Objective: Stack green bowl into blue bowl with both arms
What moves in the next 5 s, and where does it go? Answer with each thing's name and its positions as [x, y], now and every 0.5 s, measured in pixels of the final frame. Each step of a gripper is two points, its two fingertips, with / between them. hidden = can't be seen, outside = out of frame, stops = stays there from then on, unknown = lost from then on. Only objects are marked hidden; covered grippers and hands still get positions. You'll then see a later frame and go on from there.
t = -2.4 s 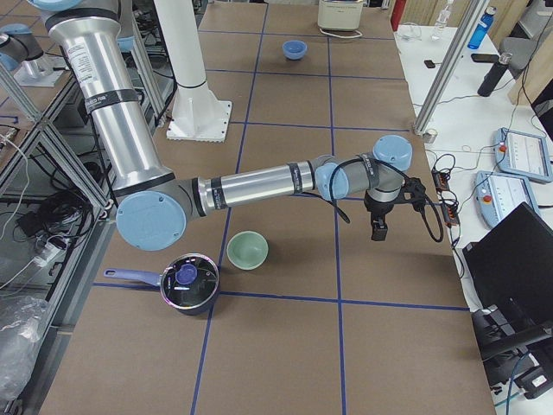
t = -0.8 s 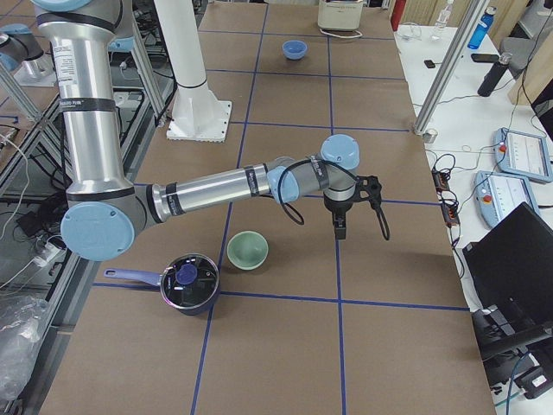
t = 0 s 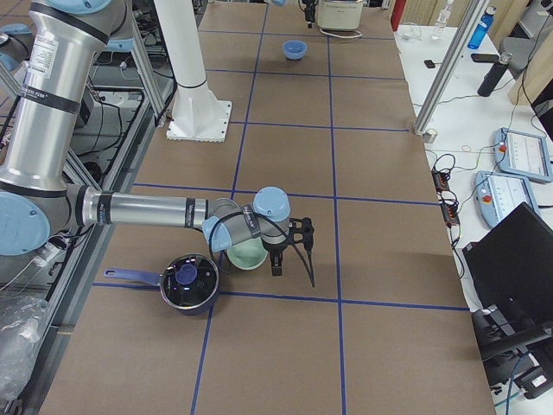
green bowl: [247, 250] [247, 250] [247, 250] [247, 250] [248, 250] [252, 249] [267, 235] [285, 214] [306, 189] [330, 149] [334, 133]
blue bowl: [295, 49] [295, 49] [295, 49] [295, 49] [295, 49] [297, 50] [303, 57] [311, 66] [315, 79] [308, 101] [302, 114]
robot's left gripper: [311, 22]/[308, 28] [304, 32]/[301, 38] [300, 38]/[297, 44] [299, 40]/[296, 46] [299, 41]/[296, 46] [298, 44]/[297, 46] [299, 47]/[299, 47] [313, 53]/[312, 54] [314, 75]/[314, 75] [306, 96]/[306, 96] [301, 107]/[301, 108]
robot's right gripper: [277, 243]/[278, 270] [265, 245]/[266, 271] [259, 246]/[260, 272] [257, 251]/[257, 276] [254, 255]/[255, 278] [254, 265]/[255, 270] [257, 264]/[257, 266] [274, 244]/[274, 246] [306, 202]/[306, 203] [329, 159]/[329, 161] [332, 143]/[331, 144]

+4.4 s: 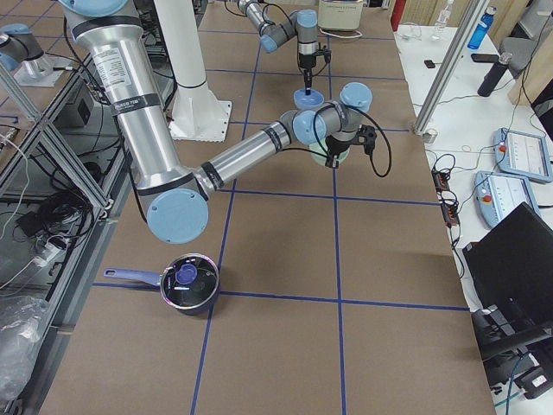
green bowl: [330, 150] [333, 135] [333, 124] [331, 116] [327, 109] [315, 108] [302, 107] [298, 108] [300, 109] stops
blue bowl: [308, 99] [302, 112] [300, 118] stops
robot's left gripper: [306, 94]/[306, 94] [302, 107]/[302, 107] [299, 110]/[299, 110] [300, 103]/[300, 108] [317, 59]/[315, 65] [327, 15]/[323, 20] outside/[326, 1] outside outside stops
robot's right gripper: [328, 163]/[328, 164] [331, 144]/[331, 145] [332, 140]/[332, 141] [333, 136]/[333, 137] [323, 118]/[323, 119] [312, 114]/[312, 115] [298, 115]/[298, 116] [292, 118]/[292, 118] [299, 118]/[298, 119] [303, 119]/[302, 120] [304, 118]/[304, 119]

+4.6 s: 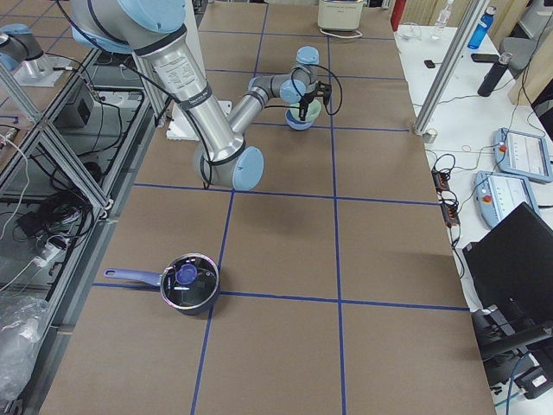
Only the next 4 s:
robot's right gripper: [303, 119]/[303, 119] [303, 118]/[303, 119] [301, 120]/[301, 121] [301, 119]/[300, 120] [301, 121]/[301, 124] [324, 119]/[322, 135] [360, 165]/[362, 186] [369, 215]/[373, 240] [356, 241]/[360, 270]

